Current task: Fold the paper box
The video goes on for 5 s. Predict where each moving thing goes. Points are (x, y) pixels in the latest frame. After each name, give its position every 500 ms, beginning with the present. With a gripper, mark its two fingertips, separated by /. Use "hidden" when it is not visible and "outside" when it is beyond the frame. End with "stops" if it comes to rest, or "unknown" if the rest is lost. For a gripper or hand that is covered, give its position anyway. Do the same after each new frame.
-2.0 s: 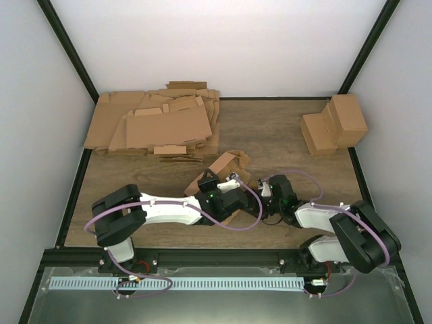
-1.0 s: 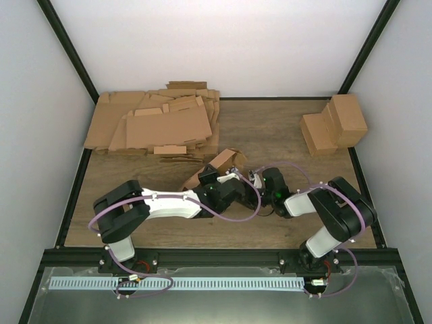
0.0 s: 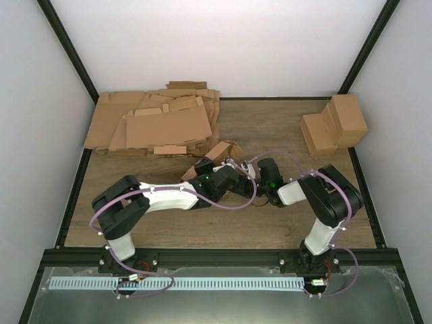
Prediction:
partly folded cardboard box: (219, 172) (219, 172) (218, 172) (217, 171) (220, 175) (223, 179) (230, 185) (230, 186) (230, 186) (230, 188) (229, 193)
robot's left gripper: (204, 157)/(204, 158) (208, 158)/(208, 158) (211, 163)/(211, 163) (202, 157)/(202, 158) (203, 162)/(203, 162) (204, 163)/(204, 163) (209, 167)/(209, 168) (210, 167)/(210, 168) (211, 167)/(211, 168) (212, 168)/(212, 168) (214, 173)/(214, 174)
robot's right gripper: (222, 184)/(231, 188) (221, 184)/(230, 187) (221, 184)/(230, 187) (229, 186)/(239, 189) (233, 187)/(241, 189) (244, 178)/(259, 181) (245, 157)/(256, 156) (243, 158)/(252, 157) (243, 159)/(244, 159) (245, 165)/(246, 165) (244, 174)/(245, 174)

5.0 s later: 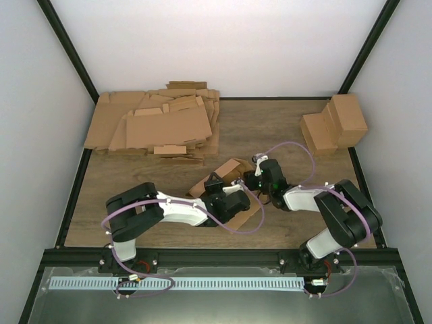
partly folded cardboard box: (229, 194) (230, 197) (232, 197) (232, 197) (232, 199) (232, 199) (232, 200) (232, 201) (231, 202) (228, 203) (226, 206)
robot's left gripper: (214, 174)/(214, 174) (214, 177)/(214, 178) (214, 177)/(214, 178) (214, 178)/(214, 178) (215, 177)/(215, 178) (215, 177)/(215, 178) (216, 177)/(216, 178) (217, 178)/(217, 179) (217, 179)/(217, 179) (224, 176)/(229, 187) (213, 151)/(237, 170)
robot's right gripper: (244, 174)/(245, 174) (238, 182)/(246, 181) (255, 171)/(266, 171) (257, 153)/(264, 157) (245, 170)/(249, 173) (244, 177)/(248, 177) (241, 179)/(246, 177) (236, 176)/(243, 173) (236, 171)/(241, 169) (238, 173)/(238, 172) (235, 172)/(236, 172)

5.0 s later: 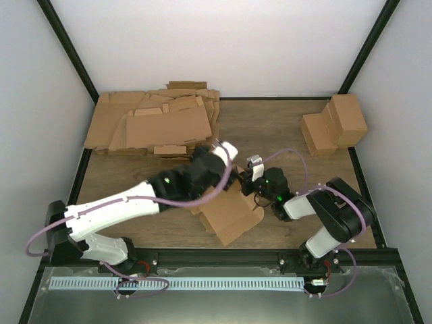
partly folded cardboard box: (225, 206) (221, 214) (217, 220) (213, 220) (210, 224) (209, 228) (211, 231) (211, 234) (207, 232) (206, 231) (208, 221)
robot's left gripper: (211, 148)/(235, 167) (198, 153)/(218, 158) (213, 178)/(225, 181) (223, 180)/(232, 183) (223, 183)/(232, 187) (223, 188)/(232, 193) (219, 189)/(230, 194) (214, 193)/(229, 197) (217, 193)/(229, 194) (211, 193)/(226, 195) (197, 186)/(219, 189)
robot's right gripper: (235, 172)/(235, 172) (229, 182)/(230, 181) (222, 188)/(224, 186) (226, 190)/(229, 189) (224, 194)/(227, 192) (222, 200)/(227, 197) (226, 200)/(227, 199) (221, 200)/(223, 199) (220, 195)/(221, 195) stops

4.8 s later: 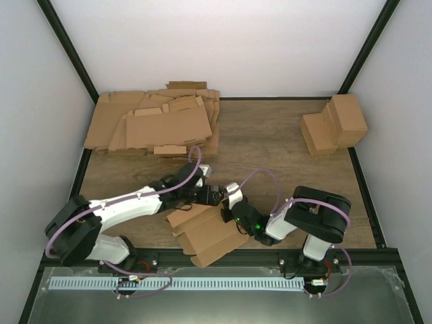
partly folded cardboard box: (207, 231) (211, 200) (224, 181) (229, 179) (230, 176) (225, 172) (216, 175) (215, 181) (216, 186) (218, 186) (215, 182)
robot's left gripper: (205, 193)/(225, 195) (181, 158)/(207, 163) (175, 185)/(197, 188) (191, 183)/(209, 185) (201, 180)/(203, 180) (203, 165)/(203, 165) (193, 169)/(193, 169) (195, 180)/(196, 180) (199, 181)/(200, 182) stops
robot's right gripper: (221, 195)/(221, 194) (233, 175)/(234, 175) (259, 165)/(260, 165) (257, 171)/(258, 172) (255, 170)/(256, 170) (242, 174)/(252, 179) (228, 202)/(240, 203) (235, 203)/(250, 203) (236, 184)/(254, 180) (231, 174)/(251, 169) (225, 159)/(248, 156)

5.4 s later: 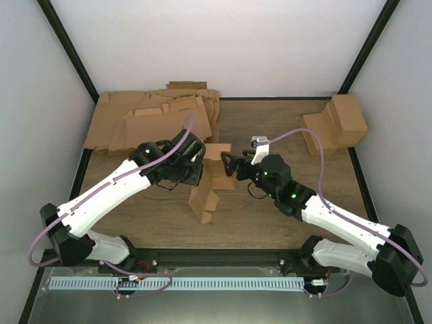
partly folded cardboard box: (212, 179) (209, 183) (206, 187) stops
robot's left gripper: (195, 174)/(196, 174) (191, 178)/(194, 179) (184, 173)/(198, 176) (164, 156)/(183, 155) (176, 168)/(191, 165) (183, 167)/(194, 164) (190, 169)/(200, 167) (191, 169)/(201, 167) (192, 170)/(202, 167) (191, 169)/(201, 166) (179, 165)/(192, 163)
robot's right gripper: (223, 153)/(244, 151) (236, 164)/(255, 163) (233, 173)/(251, 172) (230, 174)/(247, 172) (227, 174)/(243, 172) (225, 166)/(239, 166) (224, 167)/(236, 167) (224, 169)/(236, 167) (221, 169)/(233, 167) (221, 169)/(234, 167) (222, 163)/(238, 154)

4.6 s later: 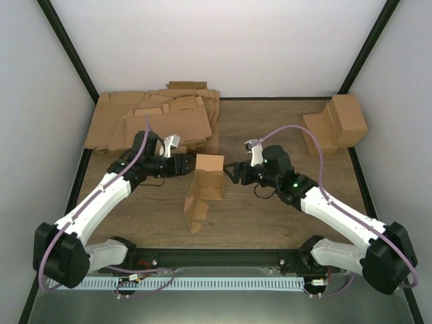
partly folded cardboard box: (205, 189) (205, 190) (204, 191) (203, 192) (203, 194) (203, 196) (202, 196) (203, 195) (202, 196) stops
robot's left gripper: (187, 167)/(198, 165) (180, 168)/(194, 167) (181, 176)/(192, 176) (182, 178)/(192, 178) (184, 178)/(193, 178) (182, 176)/(194, 176) (180, 175)/(198, 178) (178, 174)/(195, 177) stops
robot's right gripper: (224, 167)/(237, 164) (216, 155)/(230, 143) (202, 173)/(210, 161) (203, 179)/(213, 162) (204, 179)/(210, 167) (206, 181)/(213, 169) (206, 185)/(216, 170) (204, 176)/(214, 162) (208, 184)/(216, 173) (209, 182)/(218, 170) (206, 186)/(217, 169)

